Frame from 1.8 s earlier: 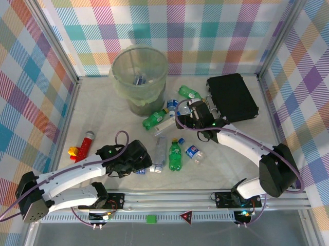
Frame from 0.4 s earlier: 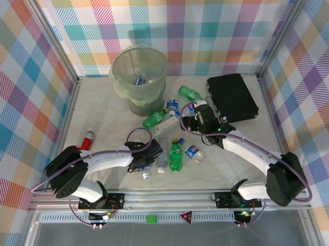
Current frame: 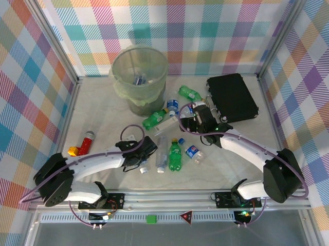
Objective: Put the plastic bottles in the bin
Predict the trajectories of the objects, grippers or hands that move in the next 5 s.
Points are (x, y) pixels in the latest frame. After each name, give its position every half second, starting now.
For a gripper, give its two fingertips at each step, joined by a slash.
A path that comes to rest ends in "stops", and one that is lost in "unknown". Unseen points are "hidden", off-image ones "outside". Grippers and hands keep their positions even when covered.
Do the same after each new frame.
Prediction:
clear bottle with blue label and white cap: (138, 155) (116, 128) (116, 73) (125, 76) (134, 79) (143, 81) stops
Pepsi bottle with blue cap: (193, 152) (193, 152) (193, 152) (193, 152) (193, 152) (193, 152) (193, 152) (193, 152) (190, 146) (179, 119) (167, 92)
robot's left gripper: (133, 156)/(142, 152) (110, 127)/(119, 122) (112, 75)/(122, 72) (132, 55)/(141, 54) (134, 69)/(149, 67) (129, 64)/(145, 61) (123, 95)/(138, 91) (116, 102)/(131, 95) (120, 103)/(134, 95) (119, 102)/(134, 95) (114, 112)/(129, 105)
robot's right gripper: (183, 121)/(201, 119) (181, 126)/(198, 123) (178, 124)/(195, 122) (177, 121)/(195, 119) (178, 122)/(196, 120) (180, 126)/(197, 124) (182, 146)/(198, 141) (184, 151)/(198, 147) (186, 152)/(196, 149) (184, 138)/(192, 136) (161, 93)/(168, 90)

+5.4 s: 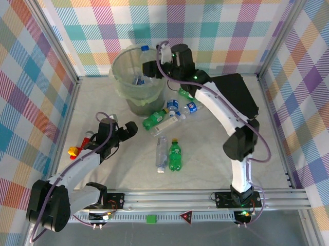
Pepsi bottle with blue cap: (148, 66) (140, 65) (139, 80) (137, 79) (137, 80) (137, 80) (137, 80) (137, 80) (137, 80) hidden (137, 80)
clear unlabeled bottle with white cap: (162, 154) (162, 154) (162, 154) (162, 154) (162, 154) (160, 152) (151, 146) (142, 139) (135, 116) (132, 74) (137, 61)
green bottle with yellow cap: (175, 156) (175, 156) (175, 156) (175, 156) (178, 156) (187, 156) (187, 156) (187, 156) (185, 156) stops
robot's left gripper: (119, 134)/(133, 126) (126, 135)/(138, 128) (127, 135)/(140, 128) (140, 138)/(154, 134) (152, 147)/(169, 147) (154, 153)/(169, 154) (154, 153)/(163, 153) (147, 147)/(155, 147) (123, 117)/(133, 114) (128, 68)/(139, 67) (132, 57)/(142, 56)
robot's right gripper: (142, 67)/(149, 65) (134, 64)/(142, 62) (131, 67)/(146, 61) (151, 72)/(168, 65) (175, 107)/(193, 102) (182, 117)/(200, 114) (181, 116)/(199, 115) (179, 116)/(197, 115) (178, 117)/(195, 115) (177, 118)/(194, 117) (180, 120)/(198, 119)

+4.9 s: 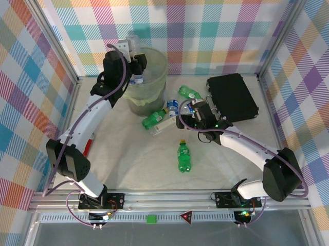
clear unlabeled bottle with white cap: (136, 58) (142, 74) (147, 78) (149, 77) (149, 77) (149, 77) (149, 77) (149, 77) (149, 77) (149, 77) hidden
green bottle with yellow cap: (184, 157) (185, 157) (185, 157) (185, 157) (185, 157) (184, 157) (182, 155) (173, 127) (160, 88) (147, 64) (141, 64)
robot's left gripper: (131, 56)/(142, 55) (132, 66)/(146, 64) (130, 63)/(147, 60) (122, 82)/(138, 78) (125, 114)/(139, 107) (136, 122)/(148, 114) (136, 125)/(150, 117) (131, 123)/(145, 117) (123, 127)/(138, 121) (122, 131)/(137, 124) (122, 130)/(137, 124)
robot's right gripper: (179, 119)/(197, 118) (182, 122)/(200, 120) (182, 122)/(200, 121) (182, 134)/(199, 133) (178, 150)/(194, 153) (175, 157)/(189, 160) (176, 158)/(185, 160) (167, 135)/(176, 135) (154, 94)/(162, 91) (139, 61)/(148, 57) (136, 70)/(145, 65)

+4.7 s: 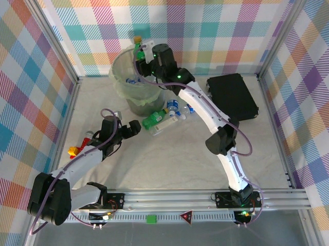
green bottle with yellow cap: (141, 58) (141, 67) (144, 79) (144, 81) (144, 81) (144, 81) (144, 81) (144, 81) (144, 81) (144, 81) hidden
square clear bottle with cream label: (166, 125) (166, 125) (166, 125) (166, 125) (166, 125) (166, 126) (167, 129) (166, 128) (163, 124) (159, 103) (152, 69)
robot's left gripper: (122, 130)/(137, 124) (122, 130)/(137, 124) (124, 130)/(139, 124) (136, 121)/(150, 117) (155, 118)/(170, 116) (159, 121)/(175, 120) (159, 134)/(175, 135) (160, 133)/(170, 134) (162, 134)/(170, 135) (166, 116)/(174, 119) (160, 76)/(169, 78)
robot's right gripper: (136, 62)/(144, 58) (135, 70)/(149, 63) (137, 65)/(155, 56) (160, 91)/(178, 83) (180, 114)/(199, 109) (191, 110)/(210, 109) (192, 110)/(210, 110) (193, 108)/(211, 109) (193, 109)/(212, 110) (196, 112)/(214, 114) (196, 113)/(213, 116)

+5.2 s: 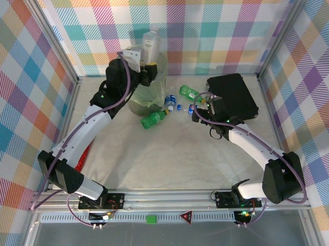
square clear bottle with cream label: (150, 55) (144, 61) (138, 67) (133, 71) stops
Pepsi bottle with blue cap: (192, 110) (192, 110) (192, 110) (192, 110) (192, 110) (191, 110) (191, 110) (191, 110) (193, 99) (186, 77) (165, 66)
robot's left gripper: (144, 62)/(154, 64) (123, 64)/(133, 65) (119, 67)/(138, 67) (116, 77)/(133, 73) (122, 113)/(136, 105) (125, 124)/(138, 115) (127, 124)/(139, 115) (127, 124)/(140, 116) (125, 122)/(139, 113) (124, 124)/(137, 115) (115, 129)/(130, 121)
robot's right gripper: (197, 114)/(215, 117) (197, 113)/(215, 116) (198, 113)/(216, 116) (190, 111)/(207, 110) (185, 105)/(200, 101) (182, 109)/(197, 105) (183, 114)/(196, 111) (186, 116)/(195, 115) (188, 106)/(197, 105) (182, 85)/(190, 85) (152, 70)/(159, 70)

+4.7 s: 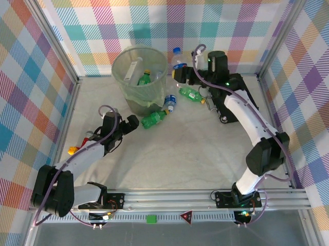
Pepsi bottle with blue cap: (180, 68) (155, 65) (146, 67) (148, 71) (149, 75) stops
green bottle with yellow cap: (154, 119) (154, 119) (154, 119) (155, 119) (155, 119) (156, 118) (157, 117) (157, 117) (156, 119) (155, 125) (156, 128)
robot's left gripper: (120, 128)/(134, 120) (114, 131)/(129, 123) (114, 131)/(130, 124) (124, 127)/(138, 123) (139, 119)/(153, 118) (143, 118)/(157, 118) (148, 121)/(162, 122) (149, 119)/(163, 120) (152, 121)/(160, 121) (151, 131)/(160, 131) (149, 123)/(158, 125)
robot's right gripper: (173, 74)/(180, 74) (144, 70)/(152, 70) (139, 67)/(153, 66) (142, 65)/(158, 62) (164, 92)/(181, 87) (179, 107)/(197, 106) (181, 104)/(198, 104) (181, 104)/(198, 103) (182, 104)/(199, 103) (181, 104)/(198, 104) (179, 107)/(195, 108)

